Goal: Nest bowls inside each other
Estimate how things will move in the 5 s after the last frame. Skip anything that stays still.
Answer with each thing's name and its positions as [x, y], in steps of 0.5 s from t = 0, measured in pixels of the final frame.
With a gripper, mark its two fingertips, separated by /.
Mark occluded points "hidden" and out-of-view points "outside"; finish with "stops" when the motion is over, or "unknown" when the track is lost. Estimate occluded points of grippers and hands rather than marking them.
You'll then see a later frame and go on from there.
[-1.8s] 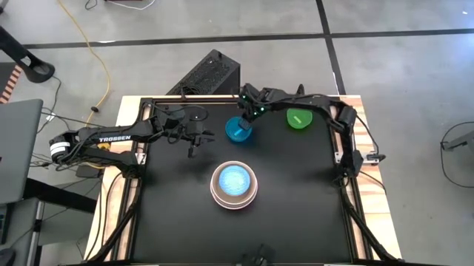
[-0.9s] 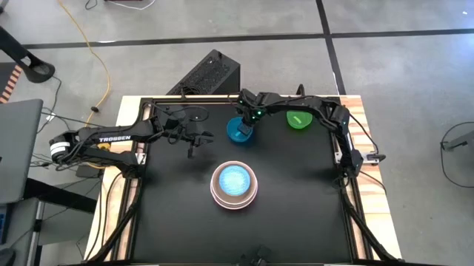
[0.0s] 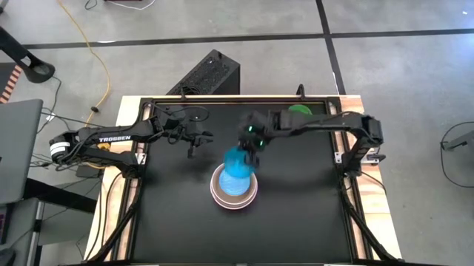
small blue bowl: [239, 162] [235, 176] stops
small green bowl: [299, 116] [299, 116] [299, 116] [299, 116] [297, 116] [294, 115] [290, 115] [265, 142] [240, 169] [235, 177] [235, 178]
right gripper: [240, 154]/[243, 151] [235, 166]/[237, 163] [234, 167]/[238, 163] [247, 152]/[248, 144] [263, 135]/[262, 126] [274, 124]/[275, 117] [285, 113]/[288, 109] [267, 134]/[270, 131] [242, 158]/[244, 155] [236, 167]/[238, 164] [236, 167]/[238, 164]

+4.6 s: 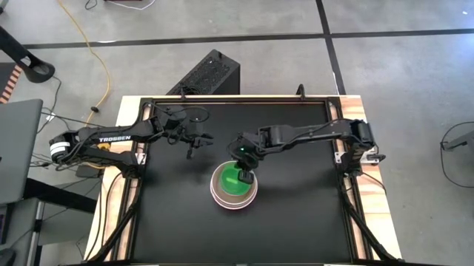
left gripper: [213, 143]/[213, 137] [213, 143]/[213, 138] [213, 143]/[213, 138] [213, 143]/[213, 138] [213, 143]/[213, 138] [212, 143]/[213, 138] [211, 142]/[213, 137] [206, 141]/[208, 135] [199, 140]/[199, 134] [196, 143]/[196, 137] [190, 141]/[189, 136]
right gripper: [236, 168]/[238, 165] [236, 167]/[238, 164] [236, 167]/[238, 163] [237, 165]/[239, 158] [236, 163]/[236, 151] [237, 163]/[237, 150] [249, 153]/[249, 148] [263, 148]/[264, 146] [280, 145]/[280, 143] [289, 146]/[290, 145] [290, 149]/[290, 148]

